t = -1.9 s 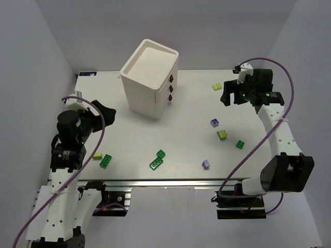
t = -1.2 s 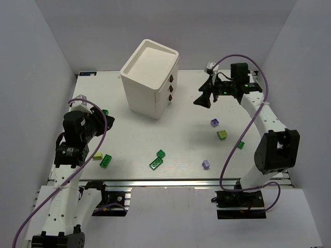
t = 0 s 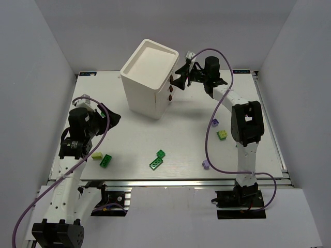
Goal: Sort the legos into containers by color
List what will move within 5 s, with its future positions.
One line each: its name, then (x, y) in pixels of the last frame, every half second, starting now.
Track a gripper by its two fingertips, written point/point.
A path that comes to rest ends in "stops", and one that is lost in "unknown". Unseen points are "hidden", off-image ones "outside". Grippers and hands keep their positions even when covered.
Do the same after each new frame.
white drawer with brown handle: (157, 75) (157, 75) (157, 75) (169, 81) (172, 83) stops
small green brick: (104, 113) (104, 113) (104, 113) (104, 113) hidden hidden (105, 113) (106, 115) (115, 120) (140, 100) (164, 83)
robot's left gripper: (108, 122)/(119, 116) (108, 123)/(120, 116) (108, 123)/(119, 116) (107, 123)/(119, 116) (105, 124)/(118, 116) (99, 125)/(110, 115) (100, 116)/(109, 106) (103, 116)/(106, 112) (111, 121)/(115, 117) (135, 101)/(138, 98) (169, 71)/(175, 70)
robot's right gripper: (170, 82)/(174, 73) (169, 80)/(172, 74) (170, 79)/(170, 79) (185, 85)/(185, 85) (186, 92)/(191, 85) (198, 99)/(207, 87) (202, 115)/(211, 103) (203, 117)/(212, 105) (206, 118)/(211, 110) (206, 118)/(208, 116) (209, 107)/(221, 102)

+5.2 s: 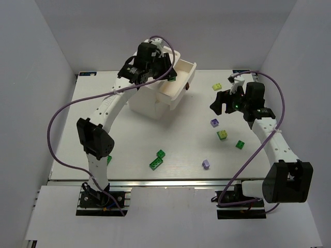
small green brick: (172, 78) (174, 91) stops
small green brick: (240, 145) (240, 145) (240, 145) (240, 145) (241, 145) (240, 142) (215, 106) (175, 74) (171, 83) stops
robot's left gripper: (170, 75)/(176, 74) (171, 80)/(183, 80) (163, 77)/(172, 77) (138, 111)/(151, 112) (140, 127)/(153, 126) (140, 134)/(153, 133) (142, 143)/(156, 142) (144, 146)/(158, 146) (146, 153)/(161, 153) (150, 154)/(163, 156) (153, 152)/(165, 155)
robot's right gripper: (211, 106)/(224, 102) (216, 106)/(229, 102) (226, 117)/(234, 115) (232, 147)/(242, 138) (236, 148)/(243, 140) (238, 148)/(240, 144) (210, 105)/(212, 100) (171, 72)/(175, 69) (170, 74)/(176, 68) (189, 82)/(193, 77) (193, 102)/(198, 95)

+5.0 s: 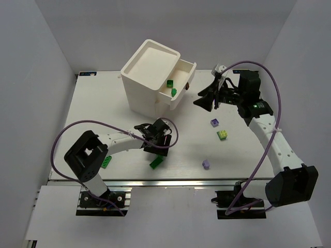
small green brick: (161, 154) (159, 153) hidden hidden hidden (171, 90) stops
long green brick: (156, 163) (156, 163) (156, 163) (156, 163) (156, 163) (156, 163) (156, 163) (157, 162) (169, 151) (176, 113) (173, 93)
robot's left gripper: (154, 152)/(166, 155) (156, 152)/(162, 153) (170, 119)/(176, 120) (176, 81)/(183, 82) (167, 77)/(183, 80) (141, 87)/(152, 86) (108, 140)/(125, 132) (103, 153)/(121, 146) (107, 159)/(125, 153) (114, 155)/(131, 150) (117, 153)/(133, 145)
robot's right gripper: (193, 102)/(197, 94) (196, 107)/(201, 99) (200, 119)/(206, 108) (202, 132)/(205, 120) (201, 146)/(201, 129) (183, 164)/(174, 149) (161, 165)/(152, 152) (157, 166)/(152, 160) (169, 155)/(166, 149) (174, 101)/(175, 94) (168, 82)/(171, 76)

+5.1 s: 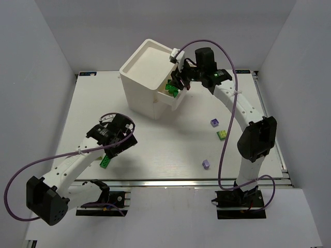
long green brick: (105, 161) (105, 161) (105, 161) (105, 161) (105, 161) (105, 161) (105, 161) (106, 161) (108, 158) (117, 139) (143, 101)
robot's left gripper: (117, 154)/(132, 144) (114, 158)/(127, 148) (108, 152)/(122, 142) (105, 154)/(121, 148) (105, 154)/(121, 149) (101, 168)/(114, 156) (99, 168)/(109, 155) (101, 167)/(111, 154) (104, 165)/(112, 155) (112, 140)/(120, 130) (143, 99)/(152, 93)
robot's right gripper: (169, 83)/(173, 76) (179, 91)/(181, 84) (189, 120)/(189, 109) (194, 124)/(195, 113) (197, 125)/(198, 115) (198, 125)/(199, 115) (199, 126)/(200, 116) (200, 126)/(201, 116) (200, 126)/(201, 117) (201, 121)/(202, 117) (204, 109)/(204, 109)

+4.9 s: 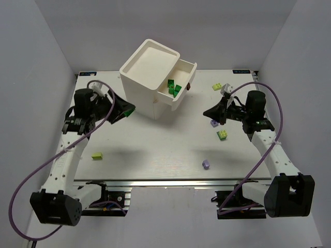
long green brick: (129, 111) (175, 77) (172, 81) (176, 83) (182, 78) stops
small green brick: (221, 136) (221, 136) (221, 136) (221, 136) (221, 136) (221, 136) (221, 136) (221, 136) (212, 129) (195, 120) (184, 118)
lime square brick: (223, 134) (223, 134) (223, 134) (223, 134) (223, 134) (223, 134) (223, 134) (222, 134) (215, 128) (200, 119) (189, 117)
robot's left gripper: (127, 114)/(134, 106) (171, 77)/(182, 72) (168, 81)/(180, 77) (169, 81)/(182, 76) (179, 72)/(179, 72) (149, 95)/(162, 94) (149, 114)/(161, 111) (148, 121)/(159, 118) (157, 122)/(166, 119) (175, 121)/(182, 117) (181, 117)/(185, 114)
robot's right gripper: (203, 113)/(203, 113) (211, 102)/(211, 102) (216, 103)/(216, 103) (214, 105)/(216, 104) (216, 101)/(216, 101) (216, 120)/(228, 116) (220, 131)/(228, 129) (219, 135)/(226, 133) (214, 130)/(218, 128) (195, 120)/(195, 113) (188, 121)/(188, 114)

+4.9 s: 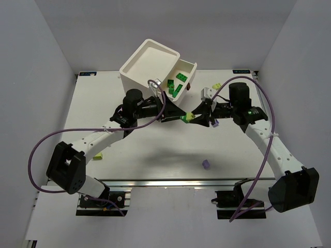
white drawer with brown handle: (173, 83) (173, 83) (173, 83) (173, 83) (173, 83) (172, 83) (172, 83) (172, 83) (171, 82) (168, 81) (159, 77)
small green brick: (175, 94) (175, 94) (175, 94) (175, 94) (175, 94) (174, 94) (174, 95) (174, 95) (173, 94) (168, 93) (159, 89)
small green brick: (171, 83) (171, 83) (171, 83) (171, 83) (171, 83) (169, 83) (169, 82) (169, 81) (168, 80) (165, 80) hidden
small green brick: (171, 90) (171, 90) (171, 90) (171, 90) (171, 90) (169, 90) (169, 89) (169, 89) (168, 89) (163, 88) hidden
long green brick: (178, 90) (178, 90) (178, 90) (178, 90) (178, 90) (177, 90) (177, 90) (177, 90) (176, 90) (171, 88) (163, 84)
long green brick: (182, 78) (182, 78) (182, 78) (182, 78) (182, 78) (181, 78) (181, 78) (181, 78) (180, 77) (176, 76) (169, 74)
small green brick: (185, 118) (183, 118) (184, 120) (184, 108) (179, 84) (176, 83) (176, 84) (176, 85) (175, 84) (170, 83) (164, 80)
lime square brick: (190, 117) (188, 116) (188, 119) (195, 118) (201, 117) (202, 122) (204, 132) (206, 140) stops
robot's left gripper: (180, 117)/(185, 114) (182, 117)/(184, 116) (182, 118)/(183, 117) (180, 108)/(182, 108) (179, 76)/(181, 75) (170, 81)/(182, 79) (154, 79)/(169, 77) (128, 124)/(142, 118) (118, 139)/(131, 130) (113, 147)/(125, 136) (114, 148)/(126, 137)
robot's right gripper: (189, 121)/(189, 114) (186, 120)/(186, 113) (187, 122)/(188, 116) (193, 121)/(195, 114) (199, 121)/(202, 115) (200, 123)/(204, 118) (202, 139)/(205, 135) (201, 136)/(207, 128) (190, 90)/(190, 90) (184, 84)/(184, 84) (175, 80)/(175, 80)

